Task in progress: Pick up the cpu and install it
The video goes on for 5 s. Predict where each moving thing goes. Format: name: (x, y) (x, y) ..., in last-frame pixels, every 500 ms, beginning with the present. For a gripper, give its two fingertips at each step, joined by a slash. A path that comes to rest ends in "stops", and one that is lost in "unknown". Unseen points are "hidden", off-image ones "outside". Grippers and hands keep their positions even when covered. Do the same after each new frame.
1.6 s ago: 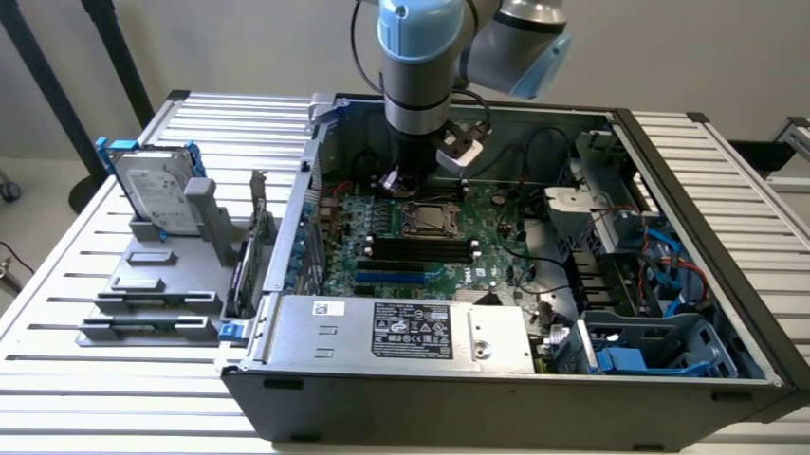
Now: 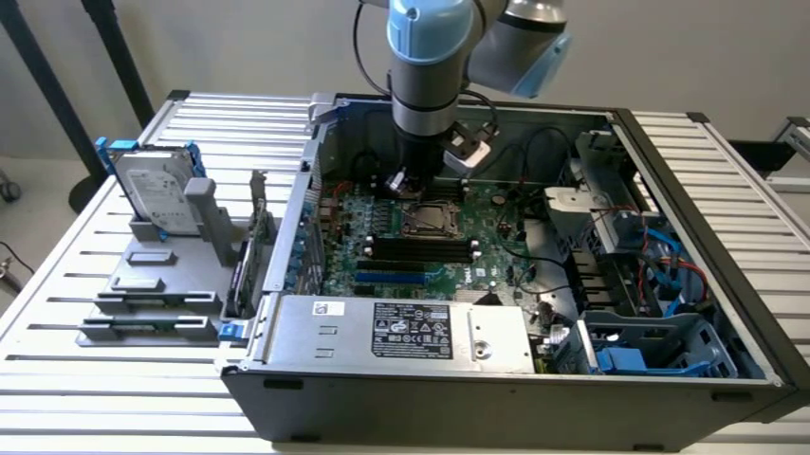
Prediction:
gripper: (420, 198)/(420, 198) (422, 198)/(422, 198) (424, 199)/(424, 199) (428, 199)/(428, 199) (433, 199)/(433, 199) (437, 199)/(438, 199) (439, 200)/(439, 199) (439, 199)/(439, 199) (439, 196)/(439, 196) (436, 196)/(436, 195) (432, 197)/(433, 196)

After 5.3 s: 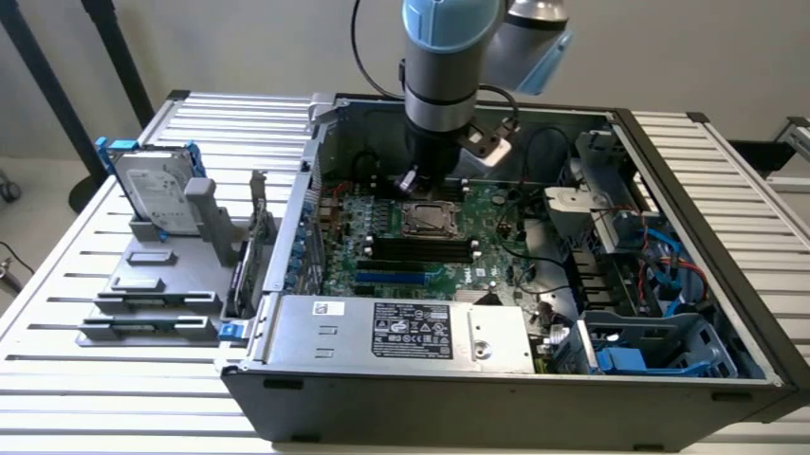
gripper: (430, 197)/(430, 197) (426, 198)/(427, 198) (423, 201)/(423, 201) (419, 205)/(419, 205) (417, 210)/(417, 209) (414, 214)/(414, 213) (411, 215)/(411, 215) (409, 219)/(410, 218) (405, 220)/(405, 219) (400, 222)/(401, 222) (397, 225)/(398, 225)

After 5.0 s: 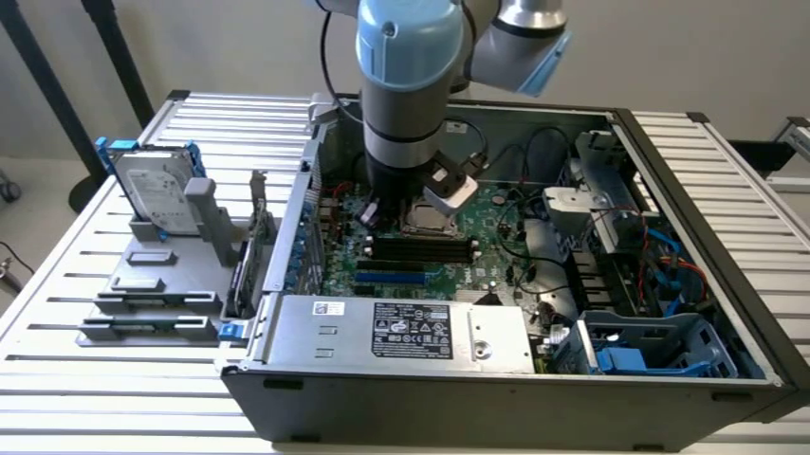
gripper: (397, 225)/(398, 225) (396, 227)/(397, 227) (396, 228)/(396, 228) (395, 230)/(395, 230) (395, 230)/(395, 230) (395, 230)/(395, 230) (393, 231)/(394, 231) (393, 229)/(393, 229) (393, 224)/(393, 223) (392, 215)/(393, 214) (392, 206)/(392, 206)

